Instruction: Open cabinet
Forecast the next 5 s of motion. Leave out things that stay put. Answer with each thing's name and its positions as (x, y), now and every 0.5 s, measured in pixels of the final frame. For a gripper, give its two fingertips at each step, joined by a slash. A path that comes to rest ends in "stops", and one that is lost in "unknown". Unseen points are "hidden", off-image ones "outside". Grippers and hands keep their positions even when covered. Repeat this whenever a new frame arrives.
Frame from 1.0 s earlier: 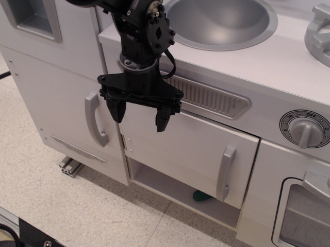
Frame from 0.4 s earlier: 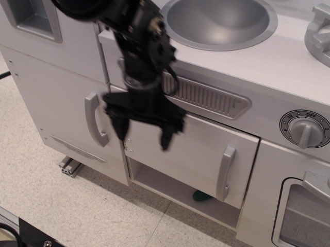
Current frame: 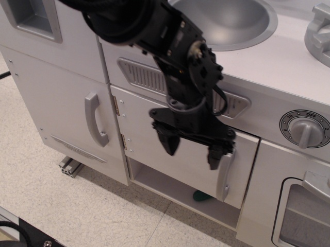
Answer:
white cabinet door: (184, 148) (184, 148) (184, 148) (184, 148) (178, 156) (170, 165) (166, 168) (166, 168) (166, 168) (144, 176) (88, 187)
black robot gripper: (172, 155)/(213, 169) (199, 169)/(239, 184) (209, 169)/(247, 184) (216, 170)/(234, 176) (204, 184)/(217, 190) (173, 184)/(196, 195) (150, 161)/(190, 180) (180, 150)/(222, 165) (193, 162)/(232, 178) (163, 166)/(200, 180) (112, 170)/(146, 185)

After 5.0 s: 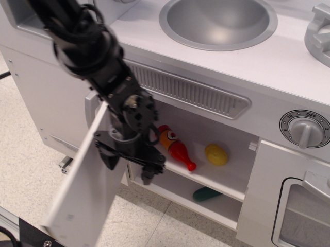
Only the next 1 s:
white cabinet door: (88, 187) (81, 191) (80, 191)
black robot gripper: (112, 170)/(146, 185) (102, 166)/(136, 181) (101, 165)/(134, 181)

